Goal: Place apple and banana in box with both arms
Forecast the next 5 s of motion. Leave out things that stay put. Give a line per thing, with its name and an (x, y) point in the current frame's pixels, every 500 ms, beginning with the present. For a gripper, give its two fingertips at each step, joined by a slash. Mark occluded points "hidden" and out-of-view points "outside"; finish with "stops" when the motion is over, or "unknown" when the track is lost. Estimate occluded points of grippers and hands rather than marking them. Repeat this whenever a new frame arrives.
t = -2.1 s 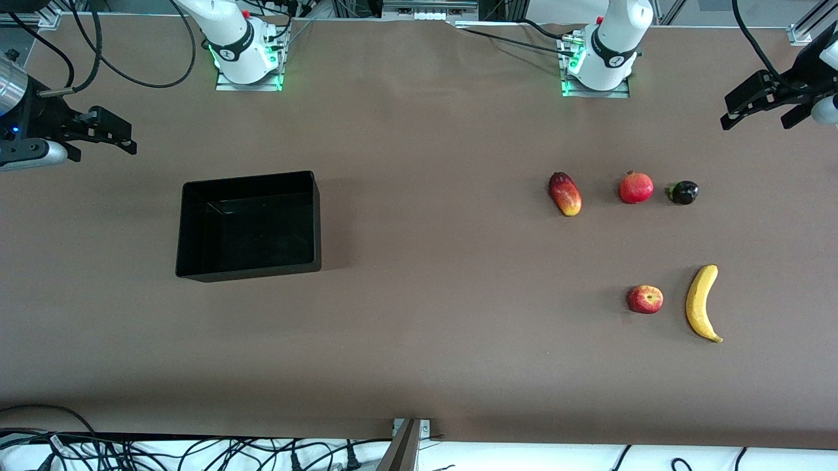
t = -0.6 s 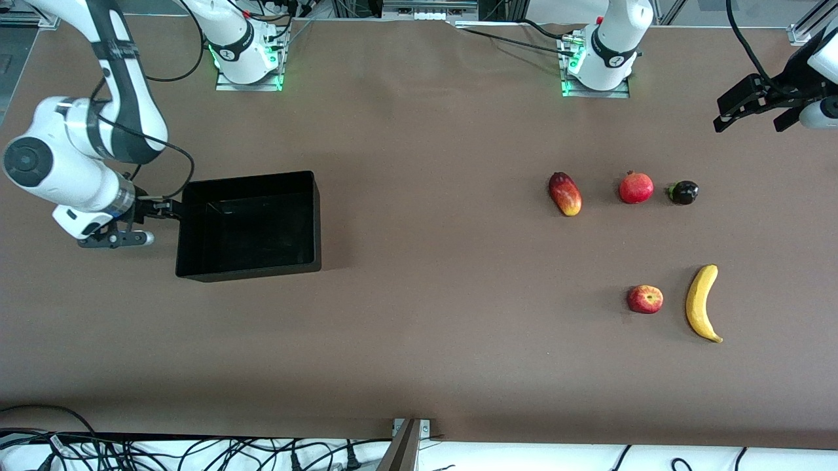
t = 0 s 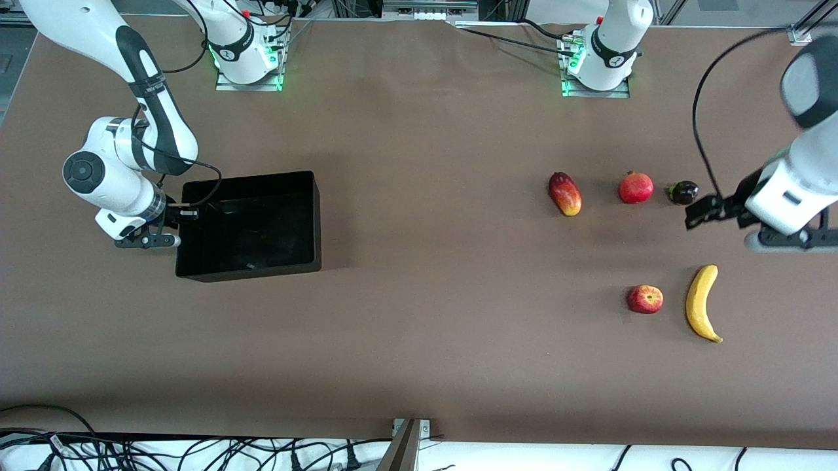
black box: (249, 226) (248, 235) (317, 245) (421, 240) (475, 232) (489, 226) stops
red apple: (644, 300) (644, 300) (644, 300) (644, 300) (642, 296) (628, 256) hidden hidden hidden hidden hidden
robot's left gripper: (687, 229)/(735, 228) (657, 293)/(698, 291) (635, 306)/(672, 304) (626, 308)/(660, 305) (627, 307)/(651, 303) (621, 262)/(649, 257) (550, 240)/(576, 229) (510, 238)/(535, 228) (465, 218)/(489, 214) (457, 218)/(480, 215) (452, 219)/(483, 214)
robot's right gripper: (175, 225)/(198, 225) (188, 230)/(190, 230) (248, 241)/(250, 241) (356, 228)/(357, 228) (414, 218)/(416, 218) (425, 213)/(426, 213) (413, 223)/(436, 223) (316, 232)/(357, 232) (224, 195)/(270, 194) (157, 167)/(203, 164) (108, 176)/(156, 173)

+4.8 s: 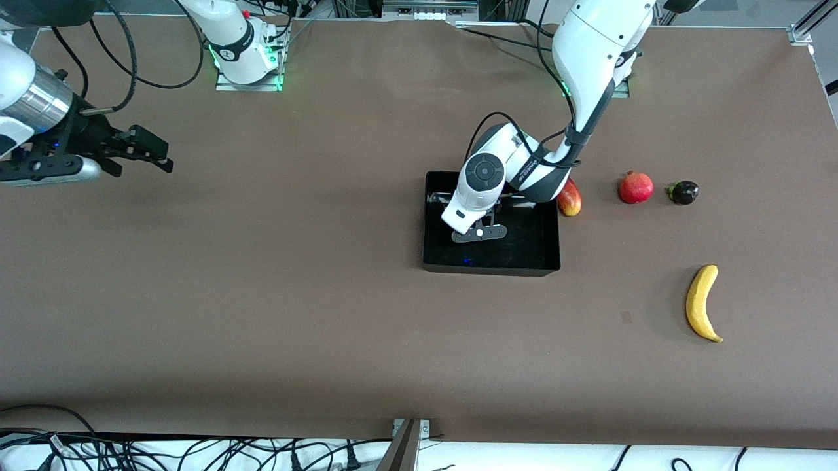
yellow banana: (700, 304) (700, 304) (700, 304) (700, 304) (700, 304) (700, 304) (701, 297) (655, 263) (572, 221) (526, 224) (507, 229)
robot's left gripper: (456, 218)/(480, 215) (465, 220)/(498, 209) (576, 226)/(617, 219) (680, 254)/(721, 259) (690, 283)/(730, 292) (681, 296)/(718, 304) (690, 298)/(703, 300) (635, 263)/(649, 263) (554, 225)/(569, 226) (509, 225)/(522, 227) (490, 229)/(502, 230)
robot's right gripper: (121, 173)/(168, 169) (102, 185)/(152, 182) (101, 184)/(151, 182) stops

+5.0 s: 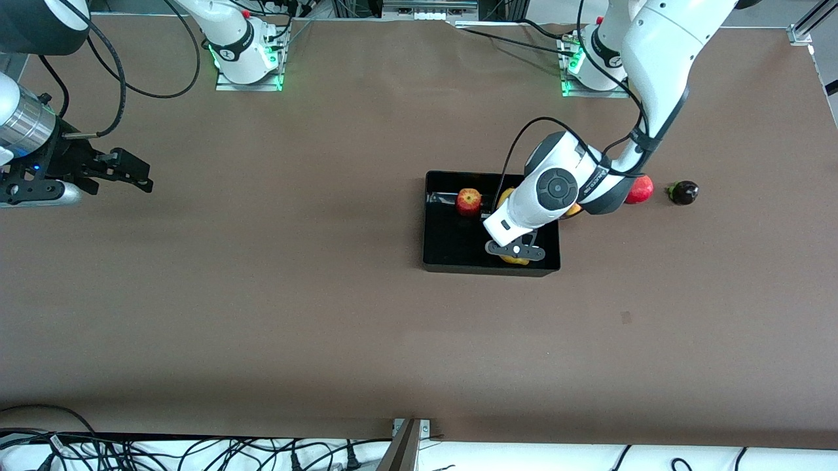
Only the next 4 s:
robot's left gripper: (490, 228)/(503, 230) (487, 232)/(498, 233) (488, 233)/(501, 235) (488, 237)/(515, 236) (541, 232)/(580, 225) (629, 207)/(673, 196) (722, 169)/(774, 161) (734, 158)/(791, 153) (723, 158)/(777, 154)

